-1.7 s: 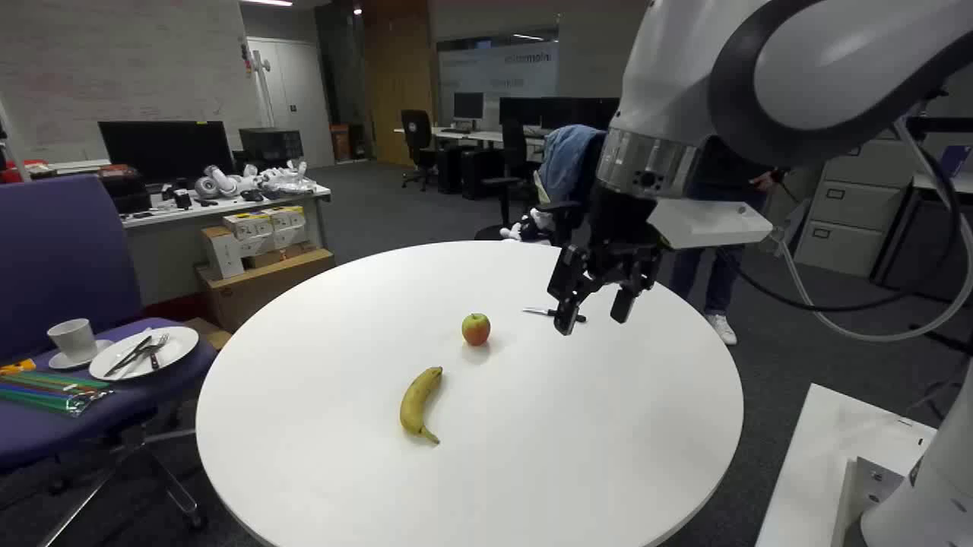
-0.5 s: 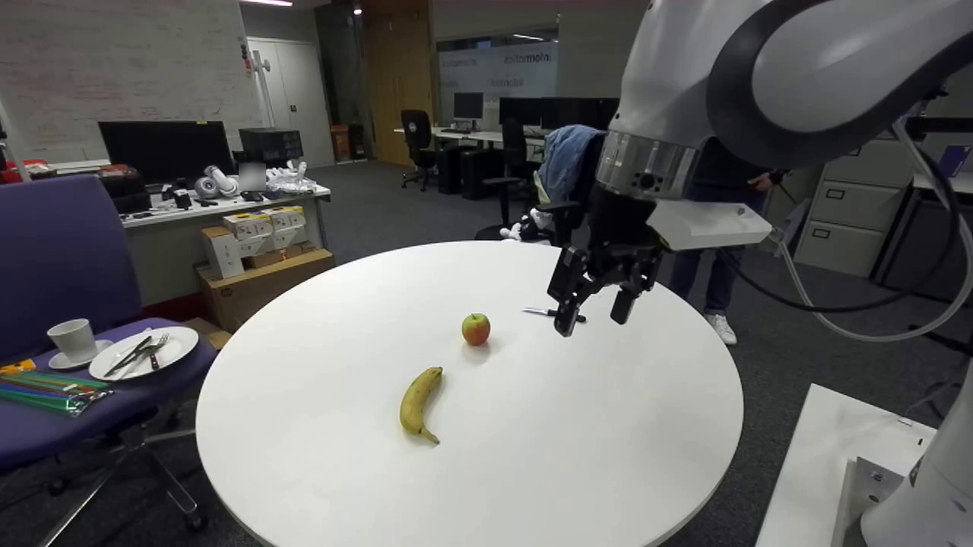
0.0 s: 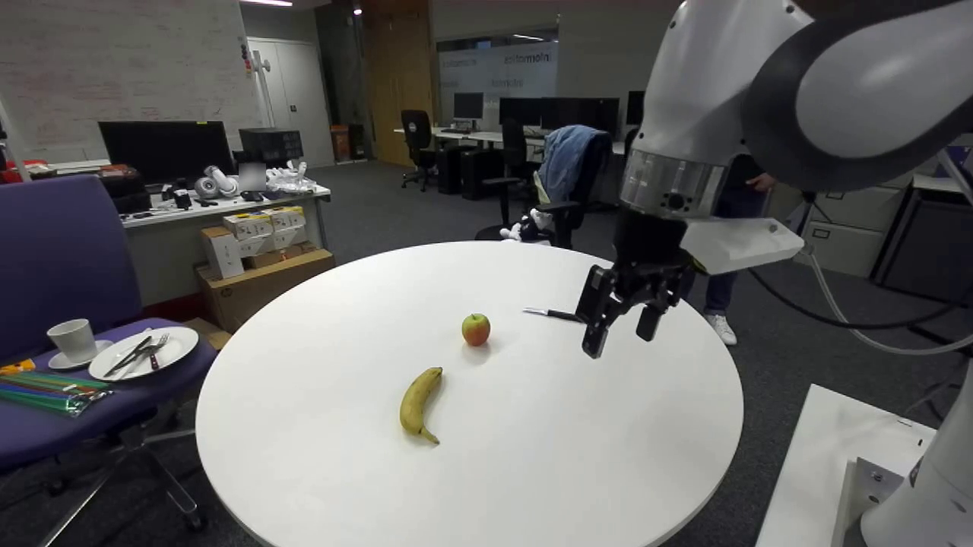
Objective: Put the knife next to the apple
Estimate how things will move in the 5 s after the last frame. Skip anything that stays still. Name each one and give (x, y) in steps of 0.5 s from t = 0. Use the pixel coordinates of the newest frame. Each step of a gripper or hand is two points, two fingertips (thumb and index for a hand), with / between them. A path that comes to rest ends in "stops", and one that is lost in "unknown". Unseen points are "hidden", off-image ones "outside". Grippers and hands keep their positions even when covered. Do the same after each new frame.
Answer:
human hand on the left: outside outside outside (730, 122)/(736, 131) (730, 122)/(736, 131) (729, 122)/(735, 131) (728, 122)/(734, 131) (733, 125)/(740, 133) (807, 134)/(814, 143) (965, 149)/(971, 163) outside
human hand on the right: (756, 176)/(746, 184) outside outside outside (753, 176)/(742, 184) (753, 176)/(742, 184) (753, 176)/(742, 184) (759, 172)/(749, 181) (825, 173)/(815, 187) (961, 185)/(950, 208) outside
gripper: (638, 335)/(590, 351) (689, 325)/(645, 345) (764, 294)/(727, 315) (802, 223)/(755, 217) (810, 180)/(759, 161) (831, 184)/(774, 165) (876, 145)/(811, 123) (864, 127)/(796, 107) (859, 129)/(791, 110) (796, 131)/(734, 116) (781, 117)/(722, 113)

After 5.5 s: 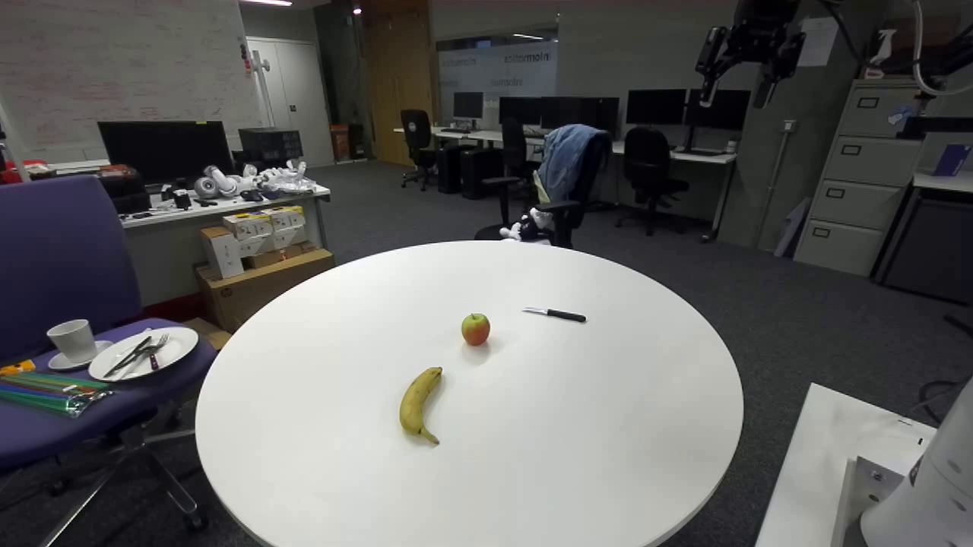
gripper: (757, 108)/(708, 107) (757, 109)/(708, 107) (752, 112)/(702, 112) (697, 134)/(651, 136) (666, 151)/(629, 157) (665, 159)/(634, 166) (660, 162)/(629, 170) (628, 200)/(599, 212) (613, 216)/(593, 228) (613, 217)/(593, 229) (605, 224)/(585, 237)

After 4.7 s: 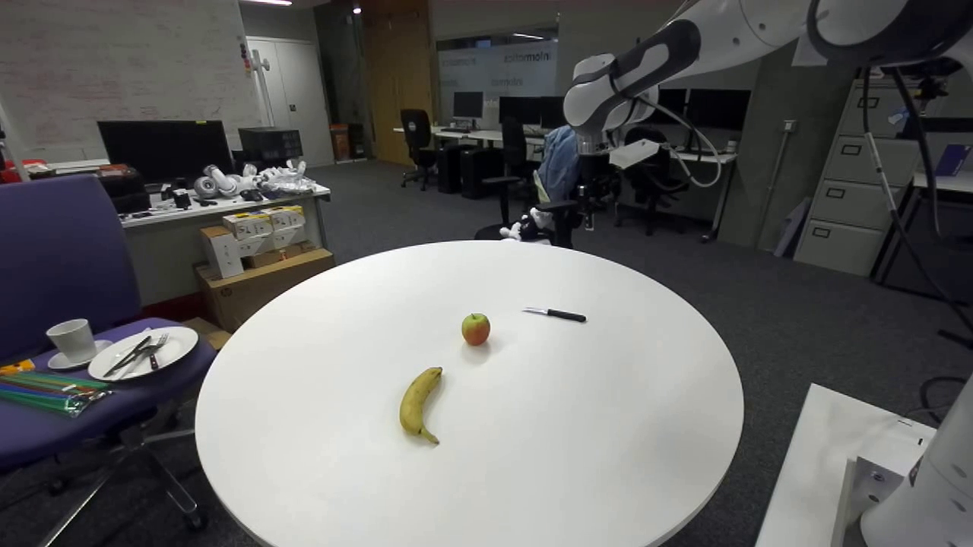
gripper: (612, 217)/(592, 230) (598, 238)/(580, 251) (584, 254)/(570, 268) (577, 267)/(567, 280) (575, 281)/(566, 295) (575, 294)/(566, 308) (574, 298)/(565, 312) (572, 299)/(564, 313) (571, 303)/(563, 317) stops

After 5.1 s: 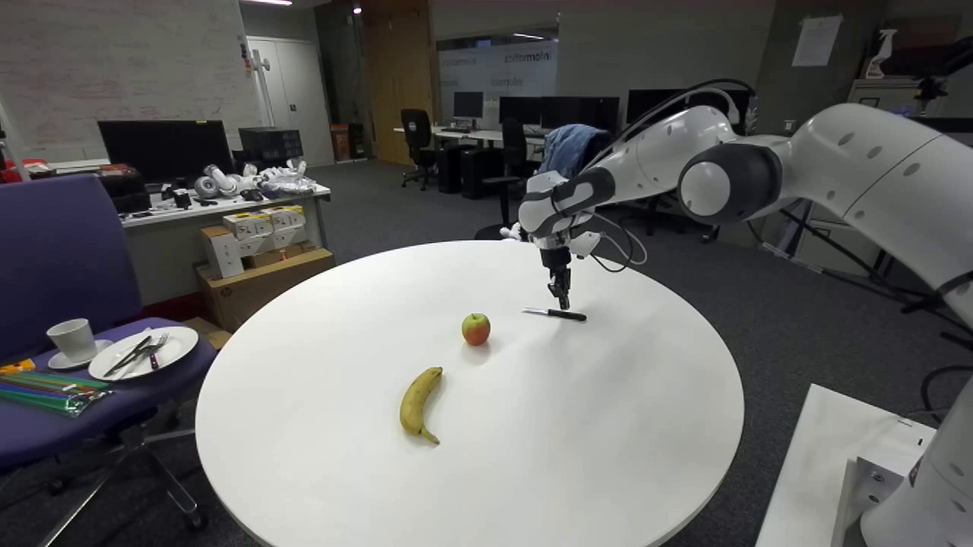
black-handled knife: (555, 315) (555, 315) (555, 315) (555, 313) (556, 312) (553, 305) (545, 299) (534, 305) (531, 309) (543, 307) (551, 312)
gripper: (567, 308)/(565, 310) (568, 306)/(562, 315) (568, 307)/(561, 317) (567, 311)/(564, 316) (568, 311)/(565, 316) (565, 304)/(562, 309) (557, 295)/(554, 300) (543, 304)/(540, 309) (539, 307)/(537, 313) (555, 304)/(553, 310) (563, 306)/(563, 313)

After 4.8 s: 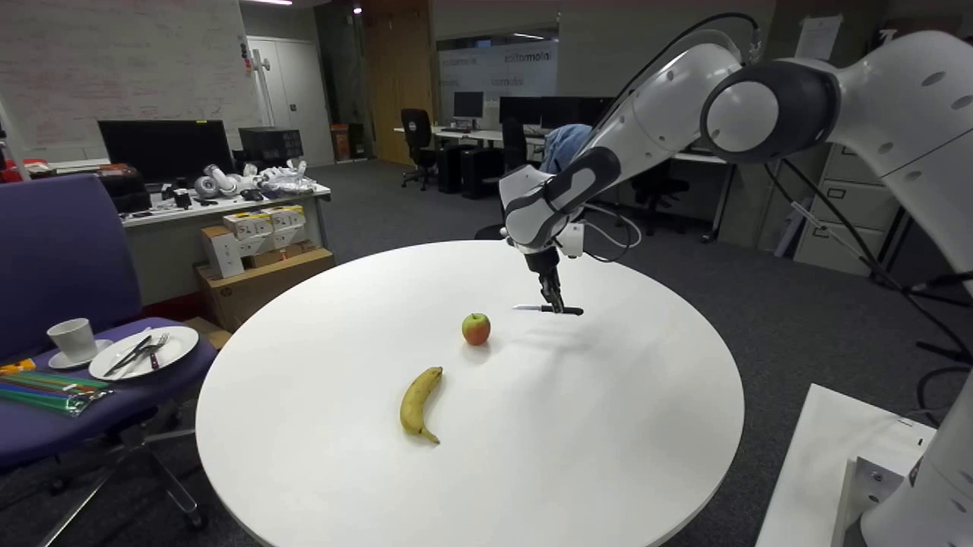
black-handled knife: (550, 308) (552, 317) (553, 325) (554, 333) (541, 339) (539, 338) (537, 338) (536, 337) (540, 335) (536, 336) (523, 348)
gripper: (560, 306)/(559, 313) (573, 310)/(574, 317) (576, 320)/(578, 328) (563, 328)/(565, 336) (551, 333)/(553, 341) (544, 334)/(544, 342) (543, 334)/(541, 342) (549, 332)/(548, 340) (552, 327)/(553, 336) (547, 330)/(549, 338) (537, 337)/(539, 345)

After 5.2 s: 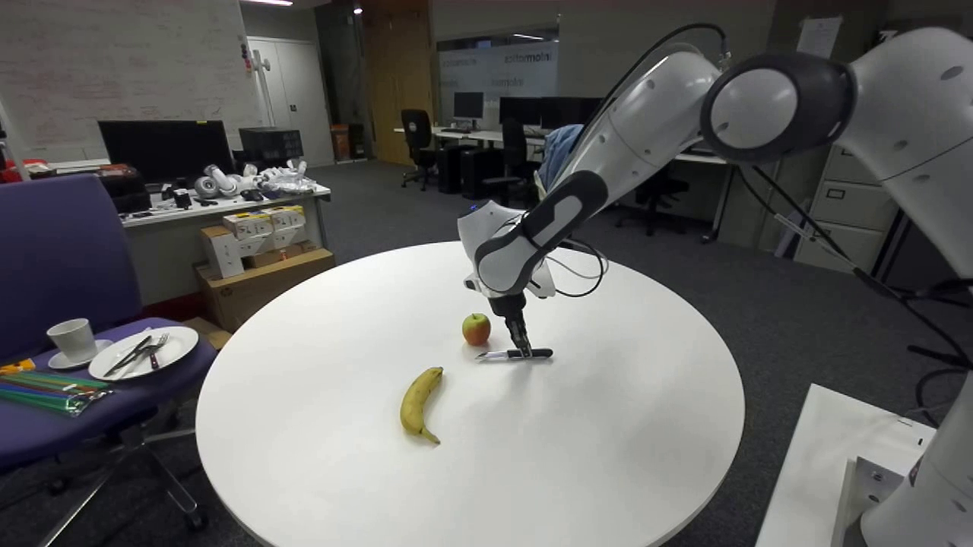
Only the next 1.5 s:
black-handled knife: (517, 354) (497, 346) stops
gripper: (526, 348)/(528, 356) (507, 340)/(508, 348) (505, 328)/(504, 346) (516, 281)/(507, 302)

